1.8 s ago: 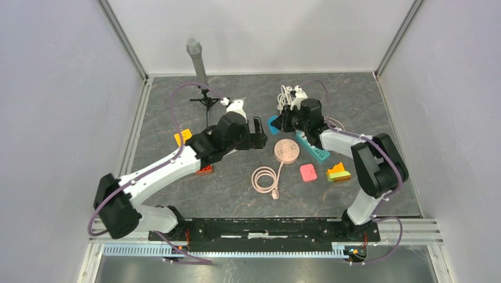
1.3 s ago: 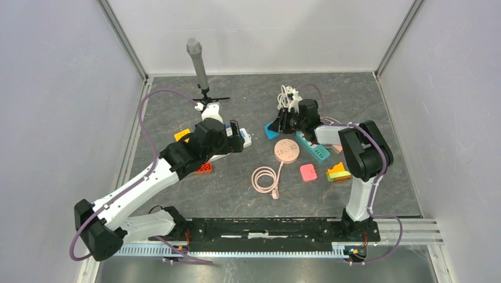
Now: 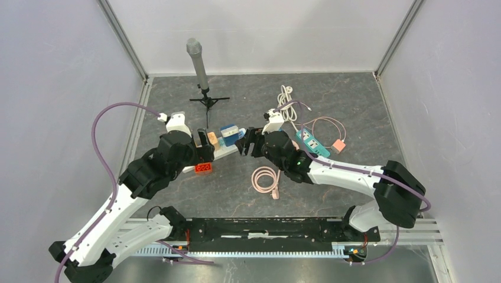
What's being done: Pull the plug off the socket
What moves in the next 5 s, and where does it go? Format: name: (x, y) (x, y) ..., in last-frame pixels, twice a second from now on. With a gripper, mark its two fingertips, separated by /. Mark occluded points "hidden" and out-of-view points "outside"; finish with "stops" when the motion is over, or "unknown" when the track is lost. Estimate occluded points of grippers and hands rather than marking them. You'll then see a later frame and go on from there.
white power strip: (217, 150) (217, 150) (217, 150) (220, 150) (232, 146) stops
dark blue cube socket: (230, 135) (230, 135) (230, 135) (235, 129) (242, 123) stops
white square plug adapter: (229, 131) (229, 131) (230, 131) (236, 125) (245, 117) stops
tan cube socket: (210, 142) (210, 142) (210, 142) (219, 141) (231, 137) stops
yellow cube socket: hidden (186, 140) (186, 140) (198, 145) (216, 147) stops
pink cube socket: hidden hidden hidden (204, 156) (220, 155) stops
red toy brick: (204, 168) (204, 168) (204, 168) (208, 174) (219, 179) (225, 181) stops
robot's left gripper: (189, 150)/(213, 146) (179, 152)/(204, 148) (175, 152)/(200, 148) (187, 149)/(211, 146) (201, 139)/(224, 135) (214, 122)/(234, 116) (220, 118)/(235, 114) (216, 126)/(230, 121) (225, 123)/(235, 118) stops
robot's right gripper: (237, 141)/(253, 139) (223, 132)/(235, 140) (226, 131)/(232, 137) (238, 127)/(238, 127) (248, 119)/(248, 119) (246, 118)/(255, 119) (243, 118)/(248, 119) (245, 121)/(246, 122) (243, 121)/(250, 123) (243, 116)/(250, 119) (245, 118)/(246, 118)

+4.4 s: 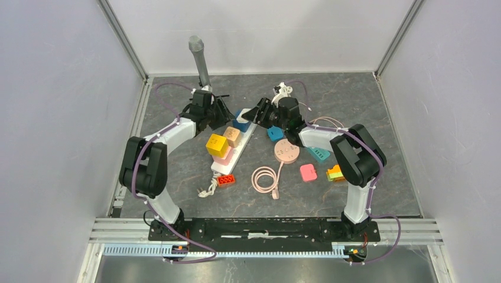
white square plug adapter: (244, 116) (243, 116) (242, 116) (241, 115) (240, 115) (239, 111) (243, 106) (254, 115) (257, 140) (259, 156) (261, 155)
robot's left gripper: (226, 122)/(235, 117) (222, 123)/(232, 117) (222, 120)/(232, 114) (224, 122)/(232, 117) (226, 121)/(232, 117) (226, 121)/(231, 117) (225, 121)/(231, 117) (218, 112)/(233, 104) (206, 122)/(225, 113) (198, 140)/(218, 134) (201, 147)/(221, 144)
robot's right gripper: (243, 116)/(250, 119) (246, 118)/(246, 118) (240, 120)/(246, 122) (241, 116)/(244, 117) (241, 117)/(242, 117) (242, 115)/(242, 116) (243, 104)/(244, 105) (259, 126)/(260, 126) (259, 155)/(260, 155) (258, 157)/(267, 158) (257, 146)/(269, 145)

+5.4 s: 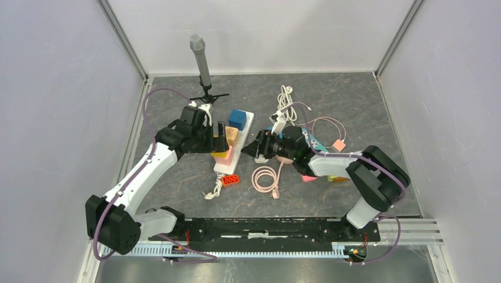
robot's right gripper: (242, 150)/(252, 149) (232, 151)/(240, 151) (231, 151)/(240, 152) (232, 153)/(241, 154) (231, 153)/(239, 154) (230, 152)/(236, 153) (230, 152)/(235, 152) (231, 148)/(231, 148) stops

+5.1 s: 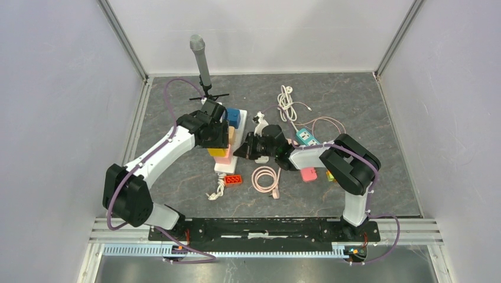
white power strip: (231, 141) (231, 142) (230, 143) (228, 143) (226, 143) (224, 144) (222, 147) stops
dark blue cube socket: (232, 118) (231, 119) (230, 120) (228, 119) (226, 119) (224, 120) (221, 123) stops
tan cube socket: (227, 135) (227, 136) (226, 137) (224, 137) (222, 137) (220, 138) (218, 141) stops
yellow cube socket: (218, 145) (218, 146) (217, 147) (215, 148) (214, 148) (212, 149) (210, 153) stops
pink cube socket: (223, 154) (223, 155) (222, 156) (221, 156) (219, 156) (217, 157) (215, 160) stops
robot's left gripper: (210, 146)/(225, 146) (210, 147)/(225, 147) (211, 148)/(226, 148) (209, 149)/(224, 149) (208, 149)/(223, 149) (206, 150)/(221, 151) stops
robot's right gripper: (234, 154)/(234, 154) (236, 160)/(240, 160) (228, 156)/(231, 156) (226, 154)/(228, 154) (226, 153)/(228, 152) (225, 154)/(226, 154) (224, 152)/(225, 152) (224, 151)/(226, 151) (224, 151)/(225, 151) stops

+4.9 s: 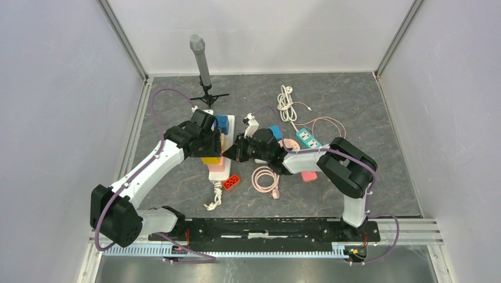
yellow cube socket: (211, 154) (211, 153) (209, 153) (208, 152) (208, 152) (208, 152) (207, 151) (208, 145) (222, 134) (233, 124) (240, 124)
pink cube socket: (216, 162) (215, 162) (214, 161) (213, 161) (213, 161) (213, 161) (213, 160) (216, 151) (233, 139) (251, 128) (261, 127)
robot's left gripper: (205, 154)/(220, 153) (205, 153)/(220, 153) (203, 153)/(219, 153) (203, 152)/(218, 151) (203, 153)/(218, 153) (202, 152)/(217, 152) (201, 152)/(216, 151) (202, 149)/(217, 148) (215, 134)/(229, 132) (230, 125)/(241, 121) (237, 129)/(245, 122)
robot's right gripper: (224, 155)/(225, 155) (223, 154)/(224, 154) (222, 153)/(222, 153) (221, 150)/(221, 150) (220, 153)/(221, 153) (219, 153)/(221, 153) (219, 153)/(220, 153) (220, 147)/(226, 145) (248, 143)/(260, 141) (254, 141)/(253, 141) (254, 136)/(249, 138)

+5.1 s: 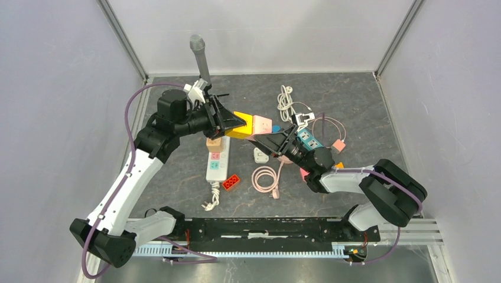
yellow cube socket: (240, 125) (238, 126) (236, 126) (236, 128) (237, 130) (224, 139) (205, 151) (187, 162) (186, 164) (182, 162) (176, 157)
pink cube socket: (261, 127) (259, 129) (258, 128) (258, 130) (259, 132) (256, 131) (252, 130) (247, 129) (242, 136) (241, 140) (240, 141)
robot's left gripper: (237, 129)/(245, 123) (235, 129)/(243, 122) (233, 129)/(240, 123) (233, 130)/(239, 124) (235, 133)/(241, 128) (225, 126)/(231, 121) (190, 133)/(203, 126) (178, 163)/(193, 157) (181, 166)/(195, 160) (173, 163)/(191, 153) (173, 152)/(192, 139)
robot's right gripper: (254, 136)/(249, 138) (251, 134)/(246, 137) (255, 133)/(249, 134) (254, 131)/(249, 133) (258, 134)/(253, 135) (268, 127)/(265, 130) (264, 125)/(266, 125) (243, 133)/(253, 133) (238, 141)/(249, 142) (238, 138)/(252, 138) (230, 133)/(249, 129)

